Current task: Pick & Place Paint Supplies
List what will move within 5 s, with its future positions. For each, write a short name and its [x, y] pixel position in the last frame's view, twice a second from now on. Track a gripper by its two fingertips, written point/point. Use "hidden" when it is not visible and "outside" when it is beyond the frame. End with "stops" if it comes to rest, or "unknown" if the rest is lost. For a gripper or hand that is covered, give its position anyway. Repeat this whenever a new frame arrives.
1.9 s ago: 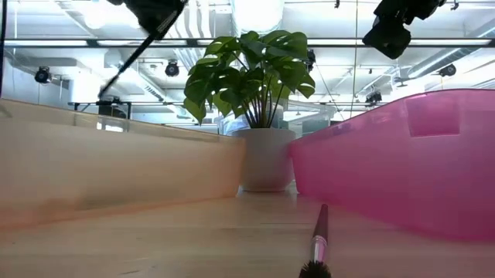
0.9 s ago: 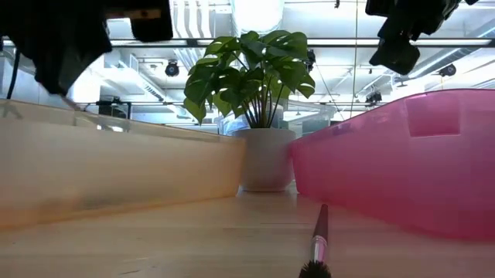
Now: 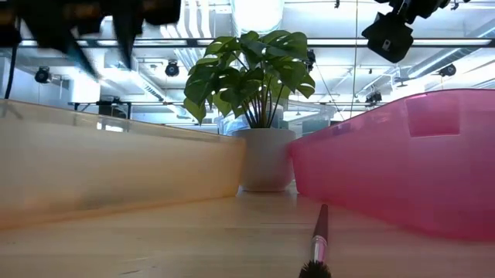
black bristle brush with silver ferrule: [319, 242] [319, 242] [319, 242] [319, 242] [319, 242] [319, 242] [319, 242] [319, 242] [335, 242] [313, 186] [202, 47]
robot's left gripper: [128, 82]/[97, 89] outside outside outside outside outside outside outside outside outside outside
robot's right gripper: [373, 11]/[362, 41] outside outside outside outside [390, 110]/[230, 132] [320, 253]/[195, 223] outside/[214, 276] outside [279, 87]/[279, 87] outside

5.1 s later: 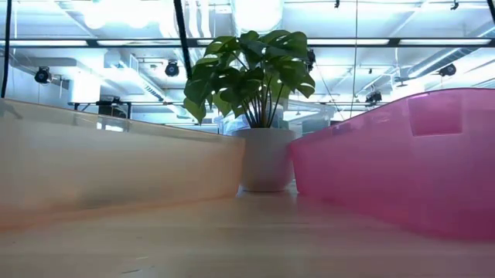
black bristle brush with silver ferrule: [180, 19] [129, 87] [129, 127] [143, 154] [159, 199] stops
robot's left gripper: outside outside outside outside outside outside outside [144, 33]/[144, 32] [121, 68]/[120, 67] [121, 74]/[121, 74] [121, 77]/[121, 77]
robot's right gripper: outside outside [84, 94]/[84, 94] [74, 41]/[74, 41] [85, 20]/[72, 30] outside outside outside outside outside outside

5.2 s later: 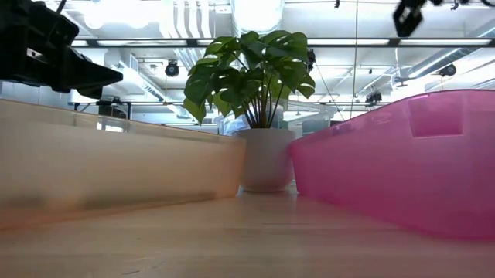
robot's right gripper: outside [412, 27]/[412, 27] [406, 67]/[406, 67] [401, 83]/[401, 83] [400, 93]/[400, 93] stops

